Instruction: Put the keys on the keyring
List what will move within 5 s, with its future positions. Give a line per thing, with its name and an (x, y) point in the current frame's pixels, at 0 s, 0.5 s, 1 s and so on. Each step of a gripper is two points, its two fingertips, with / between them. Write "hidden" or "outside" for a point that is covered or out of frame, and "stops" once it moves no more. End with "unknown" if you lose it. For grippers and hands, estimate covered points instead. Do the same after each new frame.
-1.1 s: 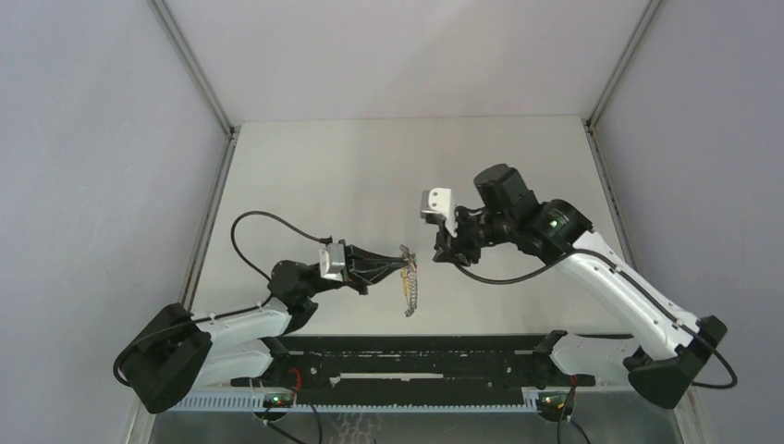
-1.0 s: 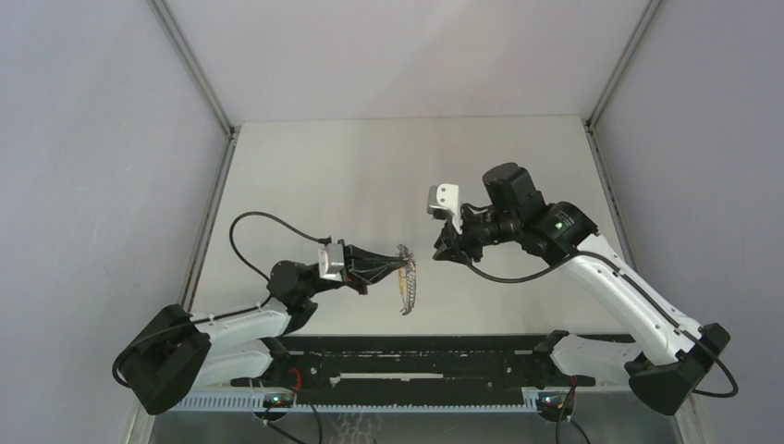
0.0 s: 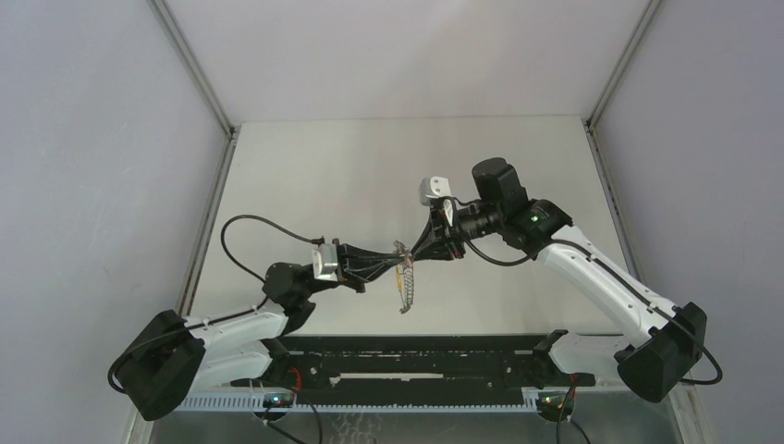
robot's right gripper: (411, 256)/(411, 253) (410, 257)/(410, 256) (409, 258)/(408, 257) (412, 265)/(411, 259) (411, 259)/(410, 254) (410, 261)/(409, 254) (407, 259)/(407, 259) (405, 262)/(405, 262) (404, 263)/(404, 262) (401, 265)/(401, 264) (424, 259)/(428, 245)

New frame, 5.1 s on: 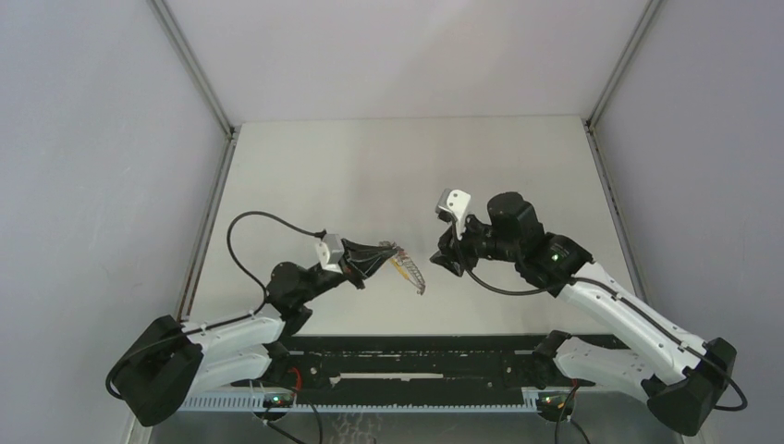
large keyring with coloured keys: (404, 266) (390, 272) (387, 257) stops
robot's left gripper: (395, 247)/(395, 247) (383, 254)/(383, 254) (394, 224)/(396, 225) (348, 201)/(376, 204) (260, 231)/(293, 227) (254, 244)/(291, 242) (252, 244)/(289, 242) (251, 244)/(288, 241) (252, 245)/(289, 241) stops
robot's right gripper: (431, 257)/(440, 239) (445, 245)/(464, 230) (467, 243)/(497, 230) (488, 238)/(525, 230) (527, 236)/(567, 236) (530, 239)/(570, 238) stops

